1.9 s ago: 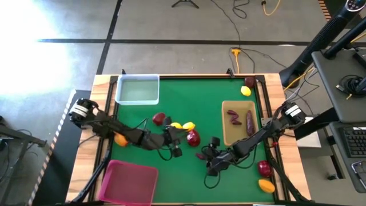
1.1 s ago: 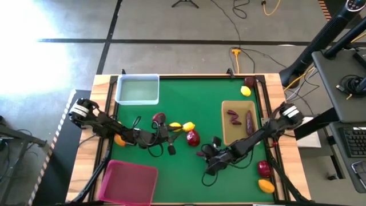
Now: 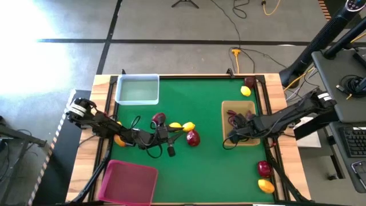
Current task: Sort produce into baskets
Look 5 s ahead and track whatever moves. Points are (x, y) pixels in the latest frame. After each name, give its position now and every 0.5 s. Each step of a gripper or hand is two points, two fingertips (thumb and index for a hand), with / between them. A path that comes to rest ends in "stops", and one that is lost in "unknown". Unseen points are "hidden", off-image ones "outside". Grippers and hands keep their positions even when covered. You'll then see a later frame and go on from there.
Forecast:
yellow lemon: (176, 127) (176, 127) (176, 127) (175, 127) (172, 120) (155, 95) (142, 91) (135, 88) hidden hidden (128, 87)
robot's left gripper: (184, 128)/(185, 131) (175, 127)/(176, 130) (178, 122)/(179, 132) (176, 124)/(177, 133) (176, 121)/(176, 127) (148, 91)/(153, 95) (137, 94)/(142, 97) (129, 93)/(135, 95) (127, 90)/(133, 91) (125, 90)/(132, 91) (124, 86)/(132, 88)
robot's right gripper: (235, 129)/(237, 127) (229, 127)/(233, 122) (224, 130)/(228, 123) stops

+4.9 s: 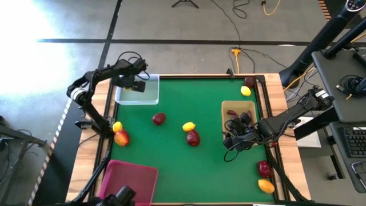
yellow lemon: (189, 126) (189, 126) (189, 126) (189, 126) (189, 126) (189, 126) (190, 126) hidden hidden hidden (129, 89)
robot's left gripper: (124, 87)/(132, 89) (124, 88)/(131, 89) (126, 90)/(133, 92) (122, 87)/(132, 91) (165, 94)/(171, 103) (184, 114)/(188, 124) (189, 121)/(191, 131) (193, 124)/(195, 131) (178, 100)/(182, 107) (144, 89)/(149, 92) (130, 86)/(136, 88)

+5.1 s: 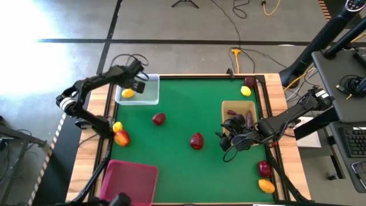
yellow lemon: (129, 89) (129, 81) (129, 82) (127, 84) stops
yellow lemon: (245, 91) (245, 91) (245, 91) hidden hidden (245, 91) (245, 91) (241, 91) (236, 89) (233, 84) (231, 84)
hand on the right: outside outside outside outside outside outside outside outside outside (262, 199)/(271, 191) (262, 193)/(266, 180)
robot's left gripper: (126, 84)/(132, 86) (128, 82)/(134, 84) (126, 83)/(132, 85) (122, 81)/(129, 86) (124, 77)/(133, 83) (166, 86)/(173, 95) (167, 110)/(172, 122) (173, 121)/(176, 134) (178, 117)/(184, 129) (180, 120)/(185, 132) (188, 129)/(192, 140)
robot's right gripper: (216, 133)/(221, 126) (215, 132)/(219, 125) (217, 141)/(219, 133) (220, 127)/(222, 118) (229, 93)/(235, 87) (238, 88)/(248, 85) (237, 90)/(249, 89) (236, 90)/(248, 90) (229, 91)/(234, 90) (230, 79)/(230, 79) (240, 83)/(242, 77)

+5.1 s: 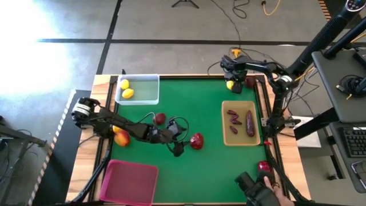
yellow lemon: (231, 85) (216, 87) (202, 90) (196, 92) (197, 93) (197, 93) (197, 90) (197, 88) (197, 85) hidden (132, 85)
robot's left gripper: (187, 130)/(191, 141) (185, 116)/(190, 126) (184, 91)/(190, 101) (189, 88)/(195, 98) (196, 85)/(201, 95) (195, 90)/(197, 101) (196, 89)/(200, 99) (195, 88)/(198, 96) (194, 79)/(196, 84) (150, 79)/(154, 84) (132, 83)/(137, 85)
robot's right gripper: (241, 84)/(242, 78) (226, 86)/(227, 82) (201, 98)/(201, 97) (210, 107)/(211, 105) (221, 123)/(221, 121) (225, 129)/(226, 127) (223, 128)/(223, 127) stops

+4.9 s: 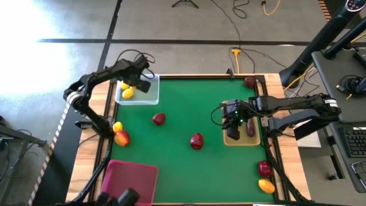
yellow lemon: (117, 127) (117, 127) (117, 127) (117, 127) (117, 127) (117, 127) (117, 127) (118, 128) (118, 131) (118, 133) (118, 135)
red-orange mango: (121, 138) (121, 138) (121, 138) (121, 138) (121, 138) (121, 138) (121, 139) (120, 142) (120, 143) (119, 144) (118, 147)
robot's left gripper: (133, 84)/(138, 87) (131, 80)/(136, 83) (129, 78)/(137, 83) (131, 102)/(138, 110) (114, 119)/(121, 125) (116, 121)/(122, 127) (115, 124)/(121, 130) (117, 125)/(121, 131) (119, 128)/(122, 133) (119, 128)/(124, 137) (119, 131)/(125, 139)

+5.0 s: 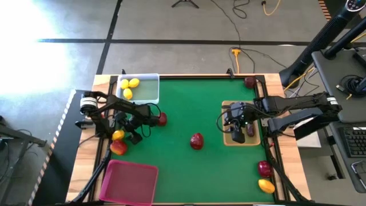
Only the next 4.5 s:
yellow lemon: (118, 135) (117, 137) (135, 134) (158, 128) hidden (138, 88) (140, 87) (144, 84) stops
red apple: (161, 119) (161, 119) (170, 109) (182, 97) (172, 88) (168, 87) (169, 88) stops
robot's left gripper: (119, 131)/(125, 139) (119, 134)/(121, 140) (134, 128)/(136, 132) (163, 122)/(164, 127) (149, 91)/(151, 95) (136, 84)/(140, 87) (137, 83)/(142, 88) (156, 94)/(161, 100) (177, 133)/(181, 143) (197, 166)/(199, 177)
robot's right gripper: (225, 132)/(224, 126) (225, 132)/(224, 126) (225, 132)/(224, 126) (225, 132)/(224, 126) (226, 133)/(226, 128) (229, 142)/(230, 137) (231, 144)/(232, 139) (233, 156)/(233, 152) (239, 176)/(240, 172) (263, 190)/(265, 185)

